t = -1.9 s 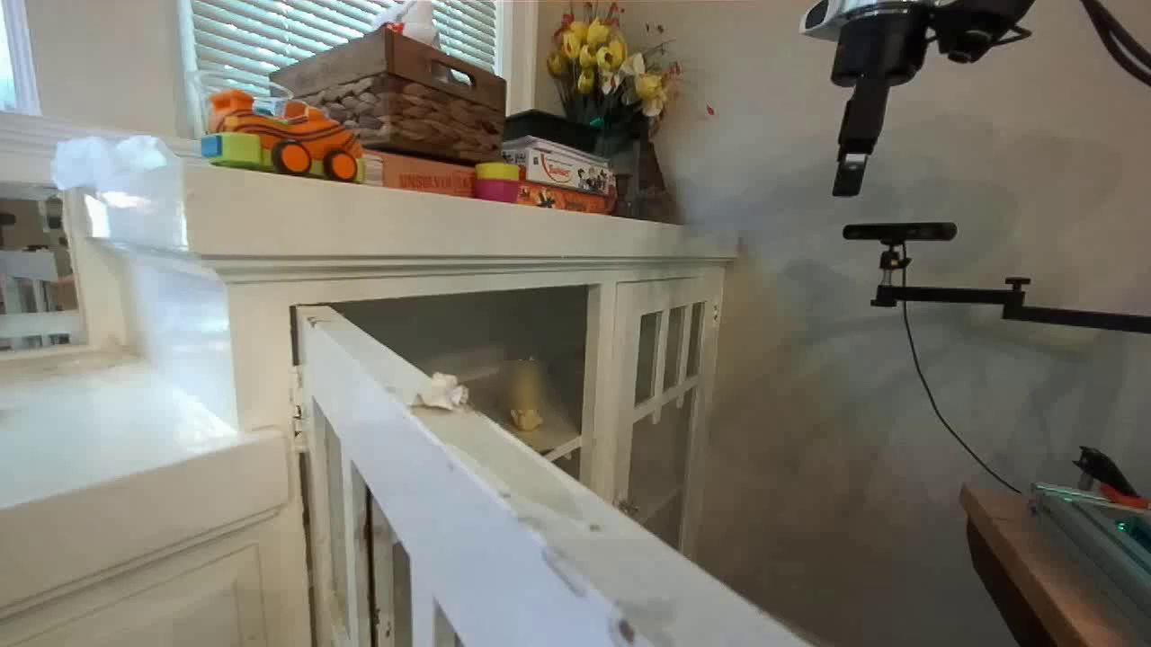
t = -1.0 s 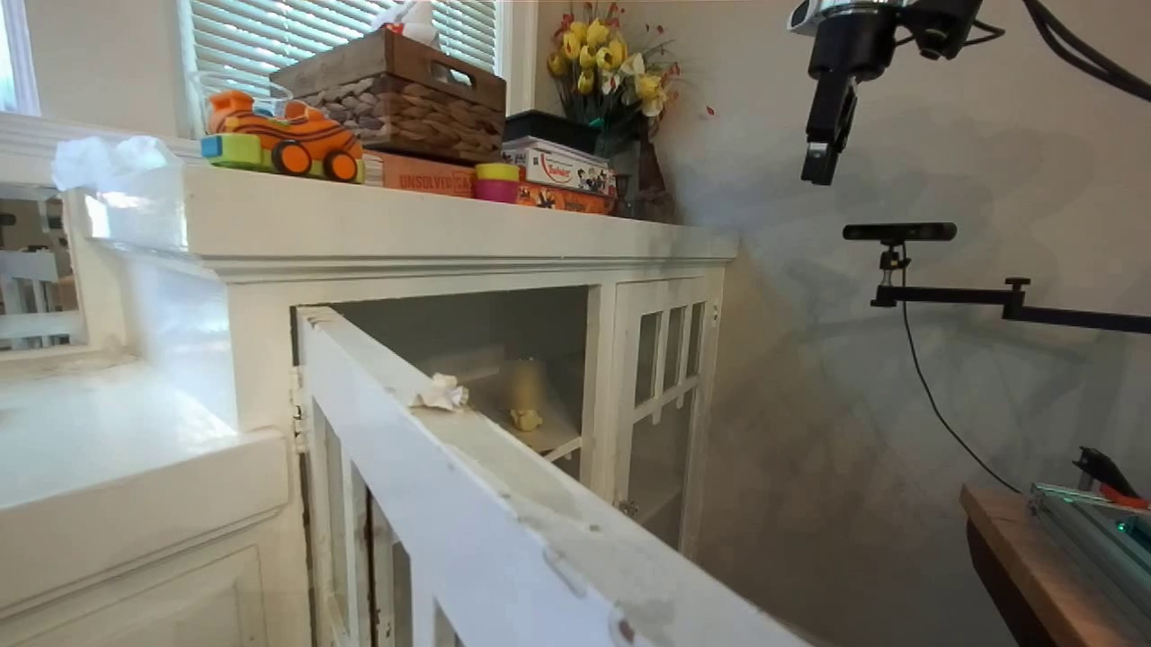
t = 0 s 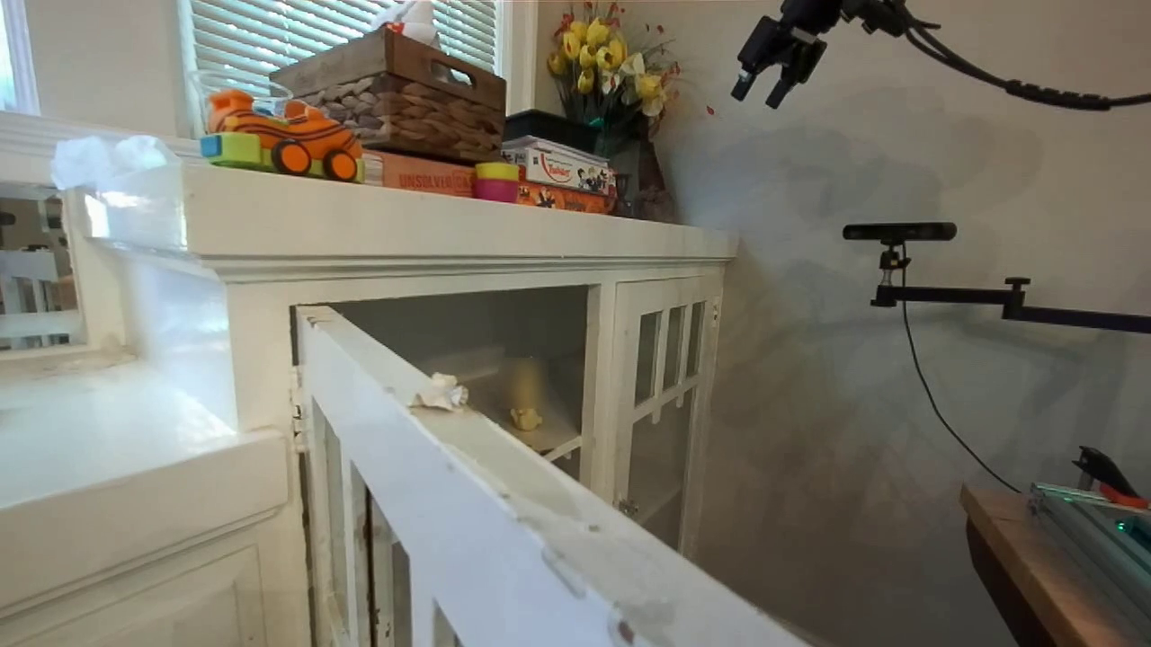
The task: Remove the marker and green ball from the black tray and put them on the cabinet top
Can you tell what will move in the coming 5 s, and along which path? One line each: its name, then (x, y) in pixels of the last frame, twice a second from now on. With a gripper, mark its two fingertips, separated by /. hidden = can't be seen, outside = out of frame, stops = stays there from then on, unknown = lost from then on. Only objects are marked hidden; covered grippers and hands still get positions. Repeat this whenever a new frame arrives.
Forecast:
gripper: (769, 107)/(737, 101) (724, 102)/(689, 97) (697, 98)/(662, 93) (690, 97)/(655, 90) (671, 108)/(638, 101) (644, 112)/(613, 104) (624, 120)/(595, 113) (610, 124)/(582, 116) (605, 126)/(578, 119) (593, 132)/(579, 128) (590, 131)/(584, 129)

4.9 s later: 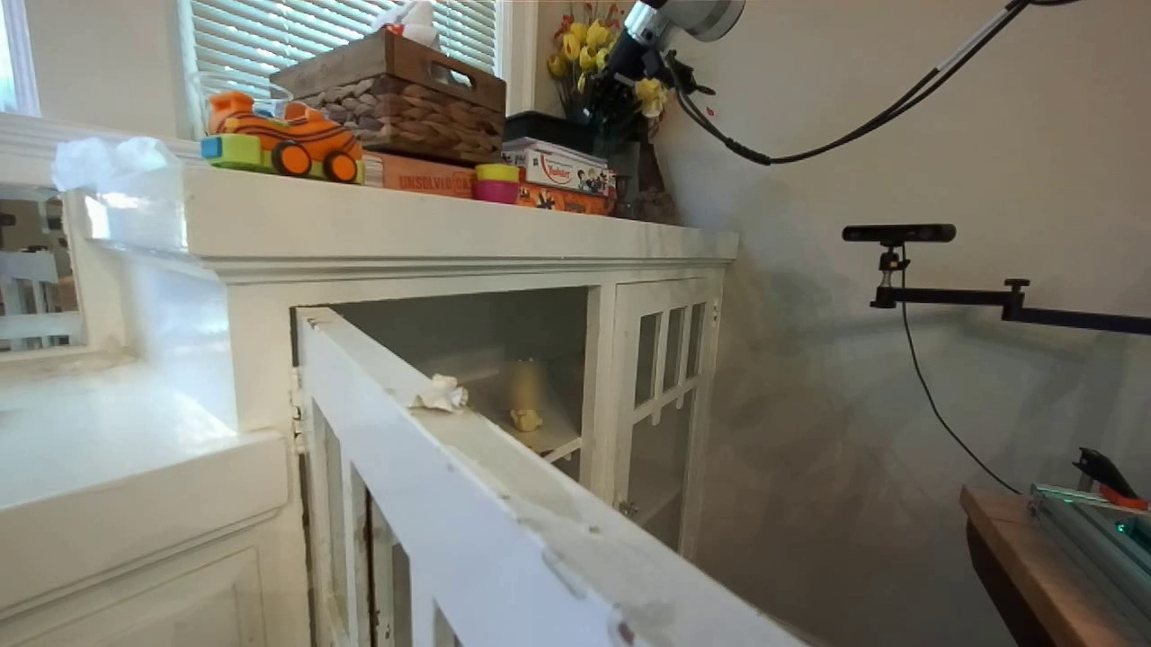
marker with green cap: hidden (572, 111) (601, 90) (640, 113) (665, 154) (675, 185) (681, 210) (678, 217) stops
gripper: (590, 131)/(584, 130) (590, 114)/(584, 112) (614, 77)/(609, 74) (665, 106)/(660, 105) (685, 159)/(679, 158) (697, 190)/(691, 190) (696, 205)/(689, 204) (691, 212)/(684, 212) (693, 212)/(675, 210) (702, 208)/(667, 202) (691, 142)/(659, 134)

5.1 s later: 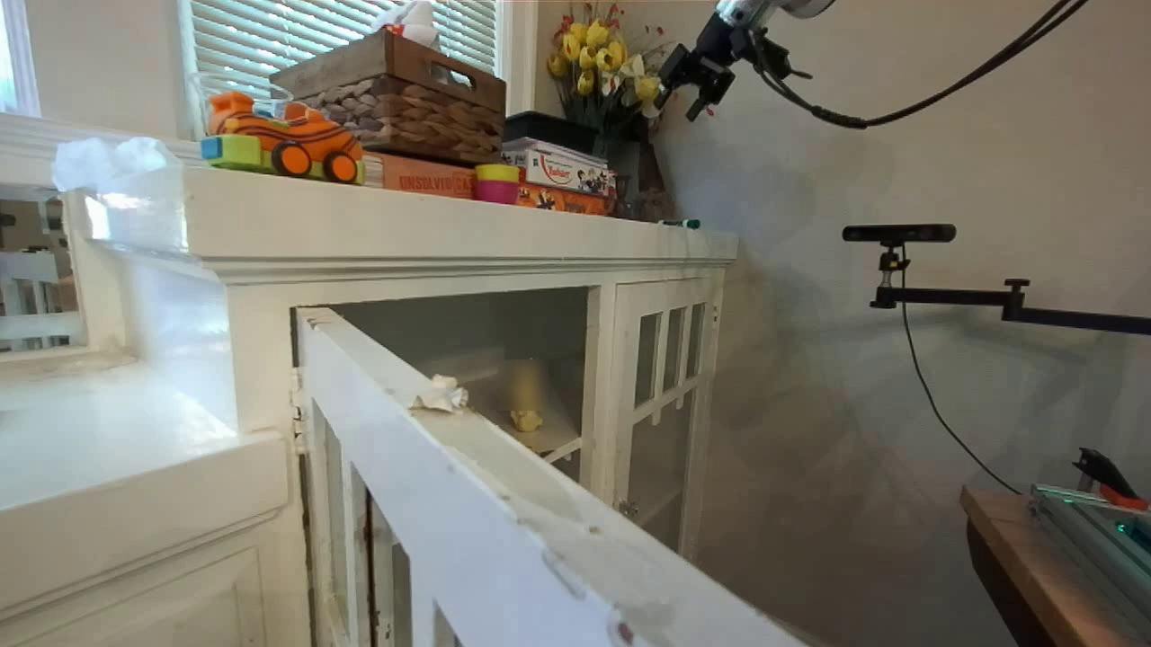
gripper: (688, 117)/(658, 107) (660, 74)/(634, 57) (623, 88)/(596, 73) (612, 98)/(585, 85) (609, 108)/(582, 96) (592, 119)/(564, 107) (579, 123)/(551, 113) (573, 131)/(545, 124) stops

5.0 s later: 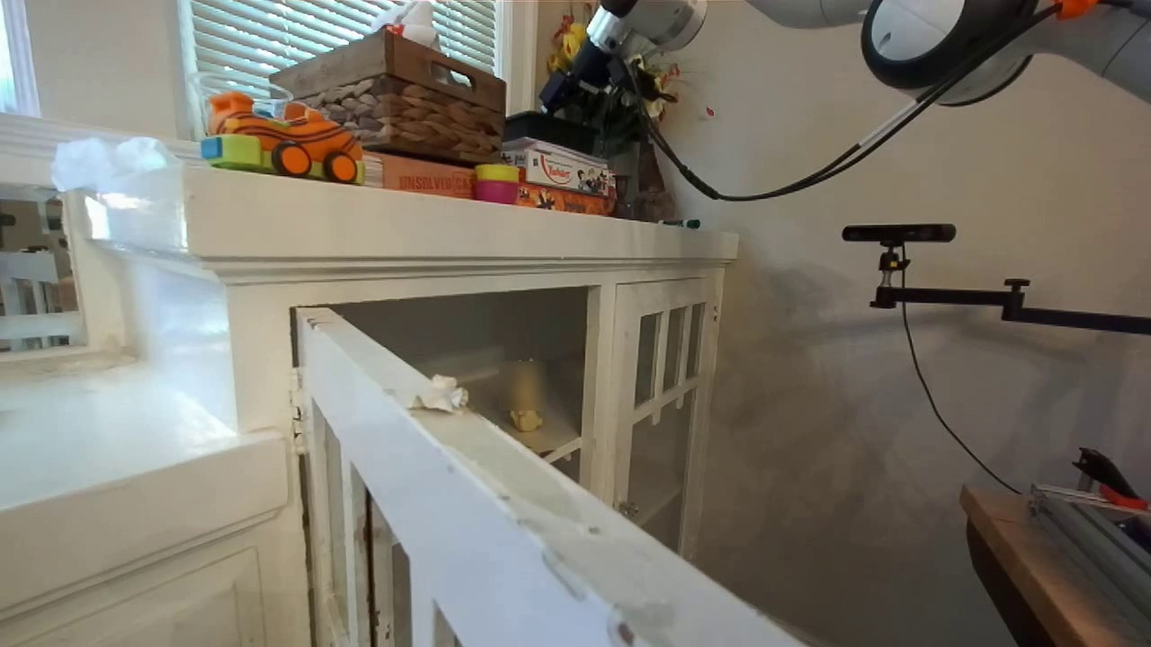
gripper: (569, 135)/(542, 129) (575, 138)/(548, 133) (582, 139)/(556, 137) (592, 135)/(567, 135) (592, 134)/(565, 134) (591, 136)/(564, 136) (589, 139)/(562, 138) (583, 139)/(556, 139) (575, 143)/(547, 144) (561, 151)/(543, 151) (558, 149)/(543, 150)

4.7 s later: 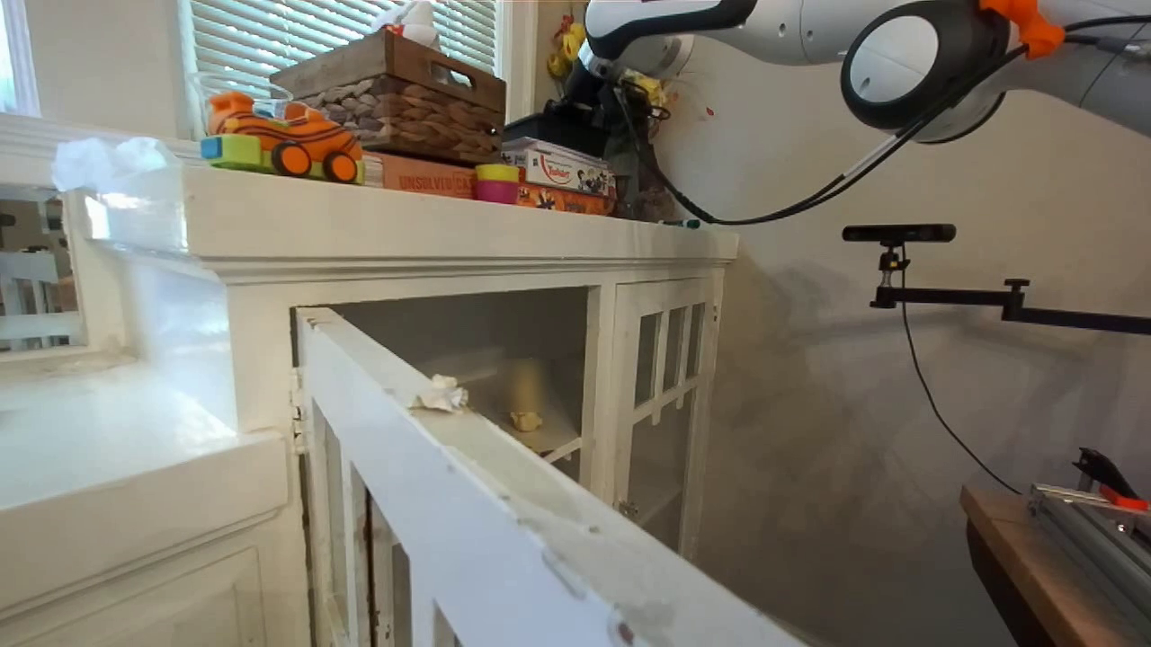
green tennis ball: hidden hidden hidden (558, 76) (573, 86) (590, 98) (600, 114) (591, 144) (582, 174) (582, 185) (583, 193)
gripper: (559, 150)/(543, 150) (555, 148)/(540, 148) (555, 126)/(540, 126) (575, 89)/(561, 86) (611, 63)/(605, 56) (633, 84)/(634, 73) (618, 128)/(618, 119) (605, 161)/(604, 155) (600, 182)/(598, 176) (599, 192)/(597, 187) (602, 199)/(599, 195)

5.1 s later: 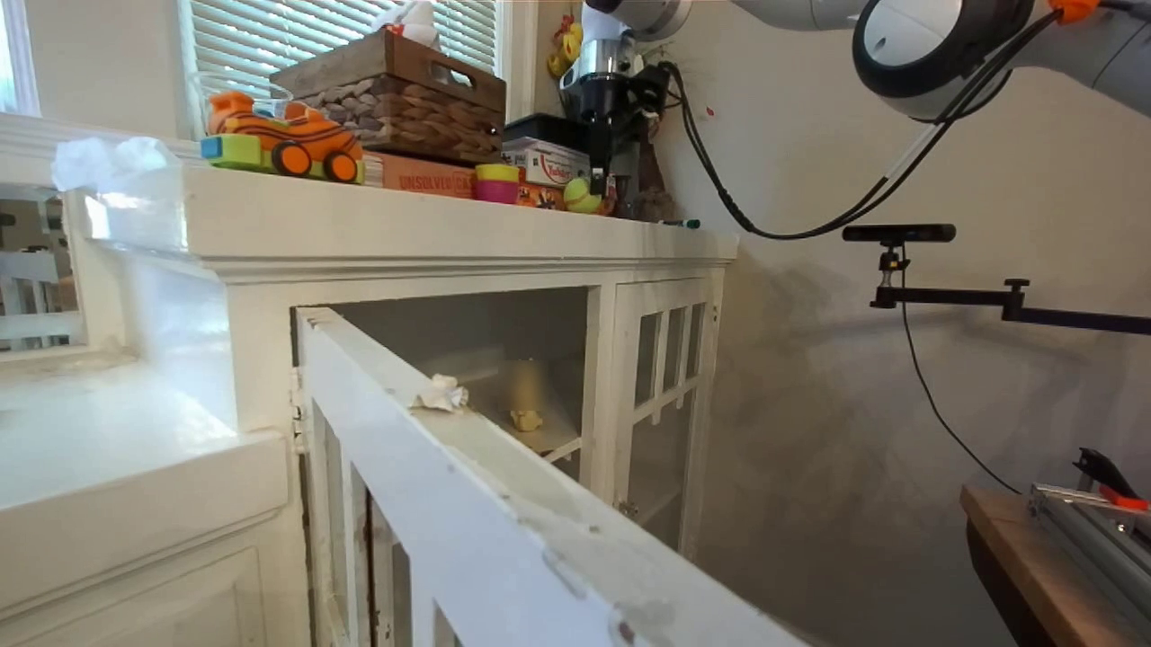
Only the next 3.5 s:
gripper: (602, 199)/(599, 196) (602, 199)/(600, 196) (604, 194)/(599, 189) (603, 193)/(598, 187) (631, 137)/(632, 122) (668, 88)/(675, 62) (679, 97)/(679, 71) (691, 96)/(678, 73)

